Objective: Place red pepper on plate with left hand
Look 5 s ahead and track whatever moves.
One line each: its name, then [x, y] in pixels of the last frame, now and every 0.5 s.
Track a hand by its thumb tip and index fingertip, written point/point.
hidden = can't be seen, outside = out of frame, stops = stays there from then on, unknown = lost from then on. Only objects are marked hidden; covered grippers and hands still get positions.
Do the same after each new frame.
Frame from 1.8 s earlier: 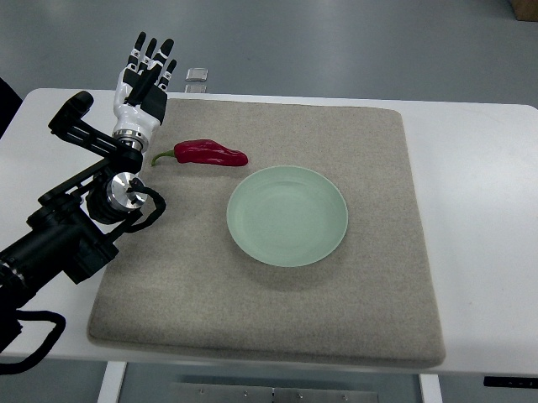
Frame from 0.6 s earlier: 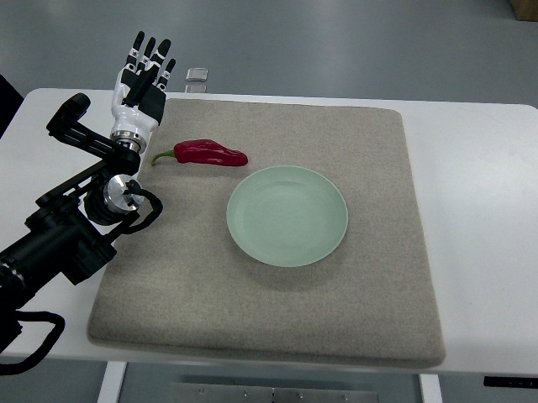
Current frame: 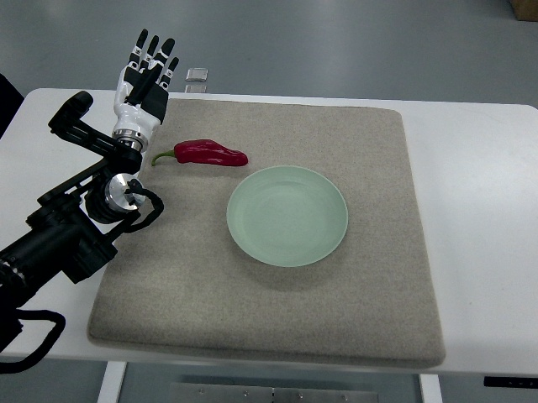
left robot hand: [171, 40]/[145, 31] [191, 43]/[160, 19] [225, 63]/[192, 6] [220, 93]/[203, 18] [214, 117]/[214, 50] [208, 140]/[224, 82] [197, 153]/[223, 100] [192, 158]/[221, 108] [193, 163]/[220, 120] [196, 164]/[220, 130] [200, 163]/[221, 135]

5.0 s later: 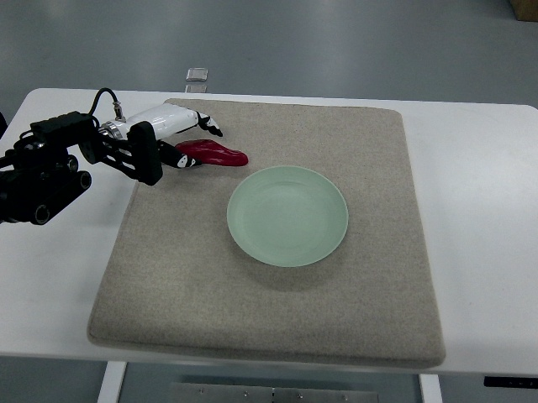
red pepper: [207, 153] [206, 154] [205, 156] [204, 158] [205, 155] [211, 145] [258, 148] [284, 171] [288, 192] [285, 201] [284, 205]
left robot hand: [200, 163]/[221, 135] [200, 162]/[219, 140] [200, 162]/[217, 145] [201, 164]/[214, 148] [203, 160]/[215, 145] [210, 150]/[221, 134] [254, 155]/[270, 138] [280, 177]/[299, 163] [283, 197]/[304, 185] [281, 205]/[301, 194] [280, 209]/[301, 199]

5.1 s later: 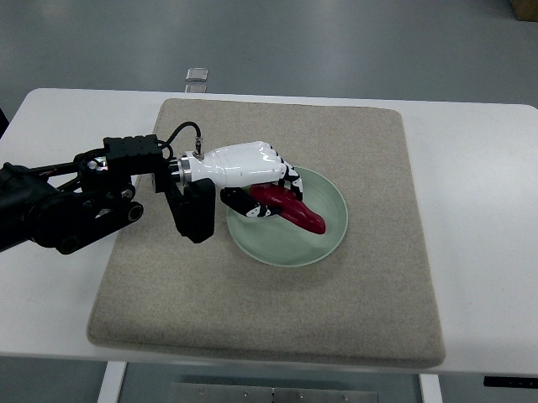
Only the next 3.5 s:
red pepper: [284, 206] [286, 205] [296, 204] [306, 204] stops
left robot hand: [280, 210]/[301, 200] [282, 209]/[303, 199] [284, 210]/[312, 193] [286, 210]/[322, 187] [285, 165]/[311, 101] [252, 107]/[245, 35] [206, 60]/[168, 9] [179, 48]/[138, 29]

